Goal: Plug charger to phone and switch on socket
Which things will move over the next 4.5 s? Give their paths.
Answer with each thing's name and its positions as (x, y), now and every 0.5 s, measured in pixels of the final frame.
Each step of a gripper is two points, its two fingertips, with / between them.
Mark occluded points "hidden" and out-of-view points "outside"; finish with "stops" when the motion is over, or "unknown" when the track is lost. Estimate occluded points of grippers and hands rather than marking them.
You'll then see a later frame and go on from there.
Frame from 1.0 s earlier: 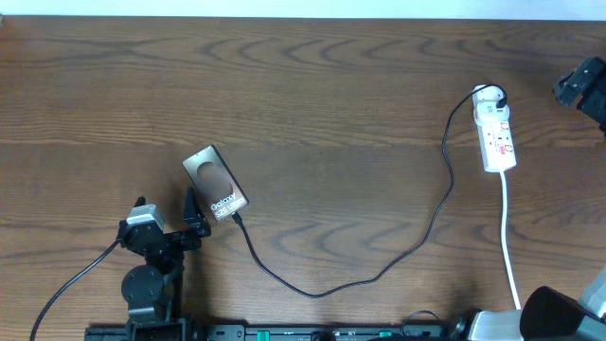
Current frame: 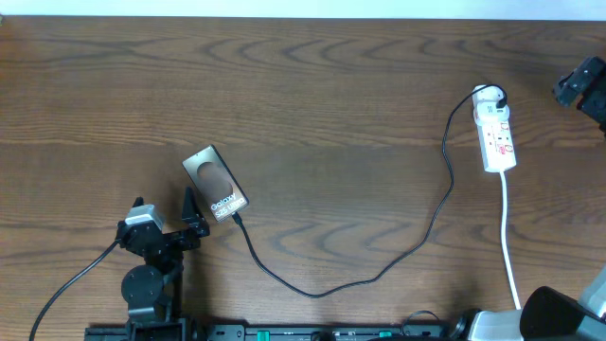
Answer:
robot's right gripper: (561, 84)/outside (562, 84)/outside (502, 54)/(553, 72) (458, 128)/(509, 132) (447, 180)/(498, 182) (449, 192)/(503, 194) stops

